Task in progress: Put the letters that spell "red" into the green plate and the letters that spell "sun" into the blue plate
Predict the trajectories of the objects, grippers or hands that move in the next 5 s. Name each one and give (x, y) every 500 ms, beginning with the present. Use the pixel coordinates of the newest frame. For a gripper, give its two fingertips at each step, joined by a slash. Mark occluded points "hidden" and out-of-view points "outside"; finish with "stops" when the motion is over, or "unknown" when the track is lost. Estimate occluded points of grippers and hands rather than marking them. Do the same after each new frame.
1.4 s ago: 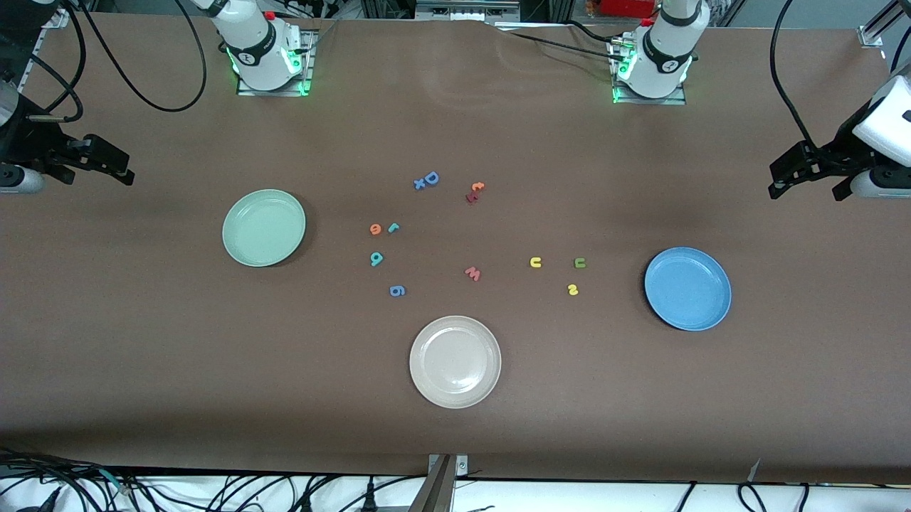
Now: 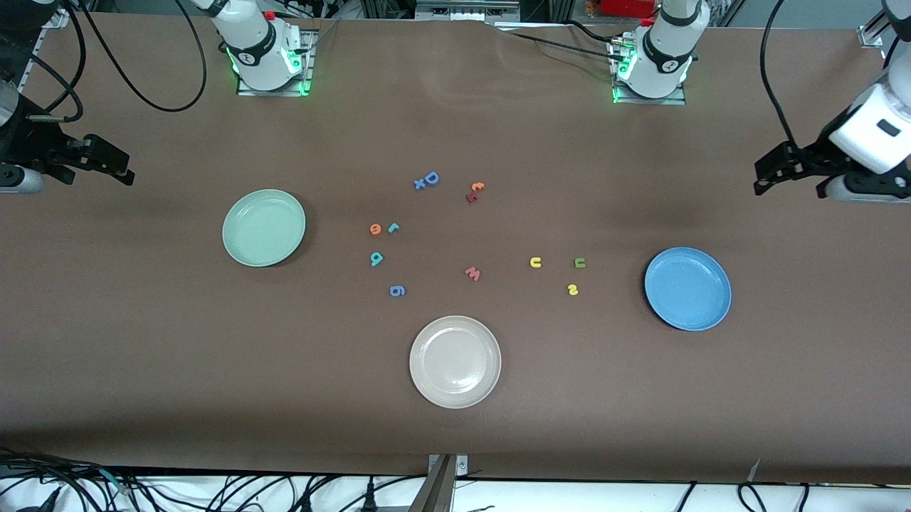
robot's left gripper: (756, 189)/(813, 192) (667, 208)/(717, 219) (633, 232)/(678, 243) (617, 234)/(660, 237) (585, 237)/(624, 238) (569, 250)/(605, 250) (563, 254)/(595, 253) (567, 255)/(593, 253) (569, 258)/(593, 256) stops
robot's right gripper: (77, 180)/(131, 181) (77, 180)/(131, 181) (77, 181)/(131, 182) (77, 181)/(131, 182) (77, 181)/(131, 182) (100, 182)/(152, 181) (199, 207)/(245, 201) (275, 232)/(317, 236) (344, 243)/(378, 256) (357, 249)/(381, 268) (362, 250)/(382, 271)

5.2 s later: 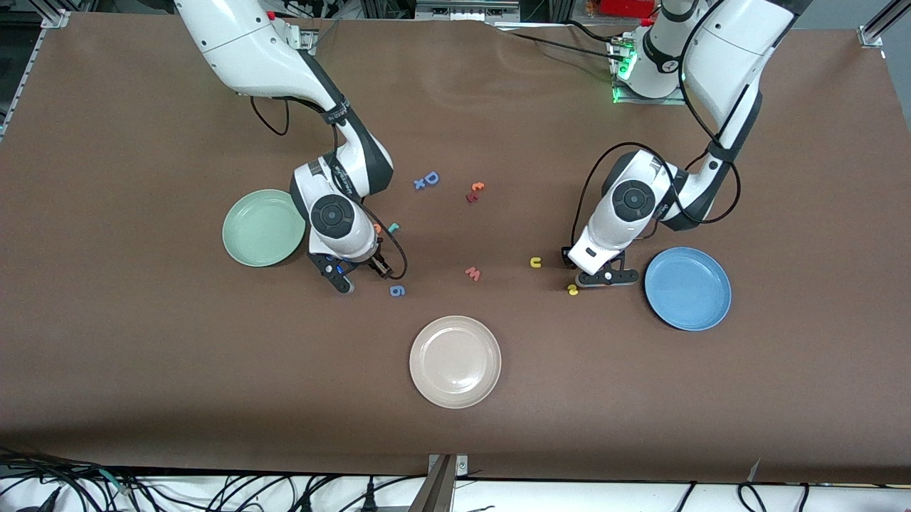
robot's left gripper: (573, 264)/(591, 263) (573, 264)/(589, 263) (574, 264)/(584, 264) (581, 270)/(592, 270) (604, 278)/(615, 279) (646, 286)/(657, 289) (674, 288)/(686, 292) (664, 283)/(696, 294) (603, 276)/(641, 283) (573, 278)/(607, 271) (567, 284)/(597, 274)
robot's right gripper: (365, 250)/(383, 270) (374, 250)/(388, 265) (376, 252)/(386, 264) (376, 253)/(386, 264) (376, 255)/(383, 263) (371, 256)/(378, 264) (319, 240)/(329, 246) (263, 218)/(273, 222) (257, 211)/(273, 218) (245, 208)/(280, 224) (298, 213)/(329, 232)

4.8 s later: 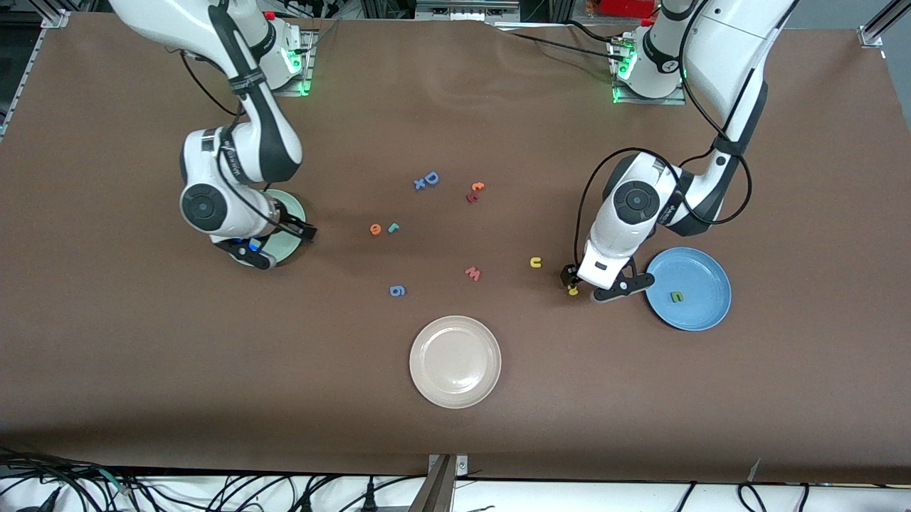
orange letter e: (376, 229) (376, 229) hidden hidden hidden hidden hidden hidden hidden (286, 218) (286, 218)
robot's left gripper: (571, 283)/(603, 273) (559, 284)/(588, 275) (562, 289)/(588, 280) (559, 290)/(586, 281) (562, 291)/(582, 285) (569, 292)/(577, 290) (603, 305)/(612, 305) (660, 307)/(670, 309) (686, 299)/(696, 302) (663, 291)/(697, 303) (594, 280)/(632, 284)
robot's right gripper: (274, 211)/(308, 229) (327, 218)/(355, 240) (355, 217)/(377, 243) (363, 219)/(379, 241) (368, 220)/(380, 239) (371, 224)/(380, 239) (373, 228)/(379, 236) (331, 227)/(339, 234) (273, 223)/(283, 229) (274, 211)/(283, 217) (269, 207)/(290, 221)

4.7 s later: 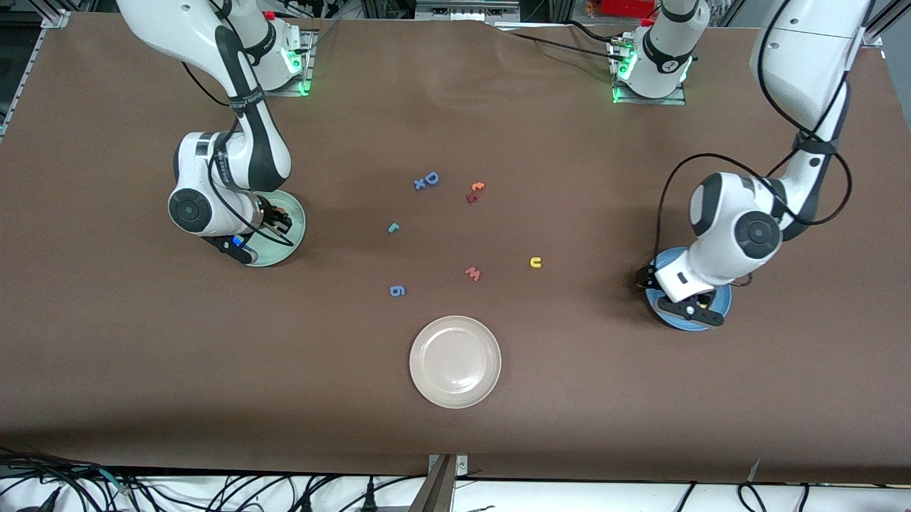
teal letter r: (393, 228) (393, 228) (393, 228) hidden hidden hidden hidden hidden hidden hidden (245, 223)
yellow letter n: (535, 262) hidden hidden hidden hidden hidden hidden hidden hidden (676, 296) (676, 296)
robot's left gripper: (641, 287)/(679, 299) (576, 274)/(613, 278) (537, 265)/(574, 265) (529, 263)/(563, 262) (525, 260)/(558, 260) (530, 262)/(547, 262) (533, 264)/(544, 264) (594, 286)/(604, 288) (663, 294)/(674, 298) (668, 290)/(691, 299) (696, 274)/(740, 290)
robot's right gripper: (275, 211)/(284, 217) (267, 207)/(295, 225) (324, 209)/(352, 231) (365, 212)/(389, 235) (376, 217)/(396, 238) (385, 225)/(394, 235) (388, 229)/(391, 232) (374, 231)/(377, 234) (309, 232)/(313, 234) (251, 228)/(255, 230) (236, 228)/(239, 229)

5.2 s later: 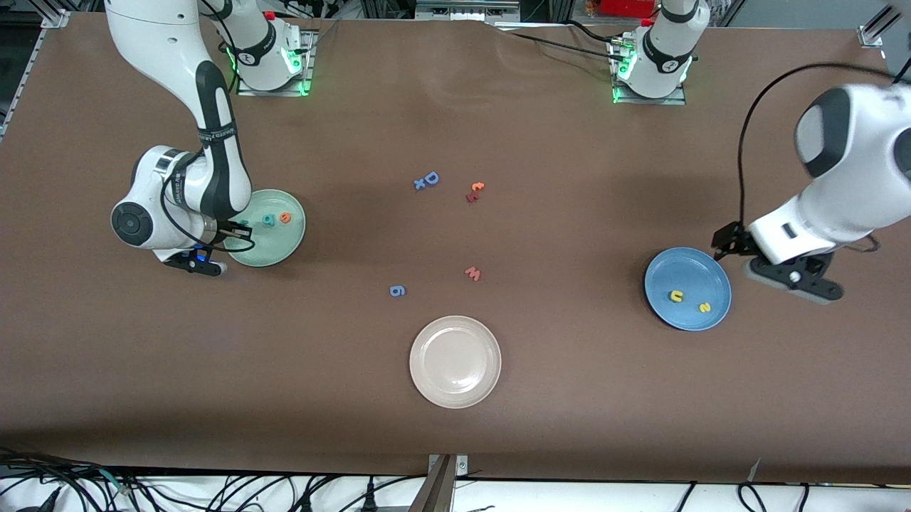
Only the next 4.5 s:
robot's left gripper: (718, 256)/(766, 273) (757, 238)/(814, 255) (760, 229)/(818, 243) (745, 218)/(800, 229) (752, 219)/(807, 229) stops
robot's right gripper: (240, 228)/(244, 229) (234, 226)/(253, 231) (229, 231)/(266, 237) (207, 231)/(251, 232) (183, 215)/(235, 212) (152, 209)/(204, 209) (70, 166)/(123, 171) (73, 168)/(128, 173) stops

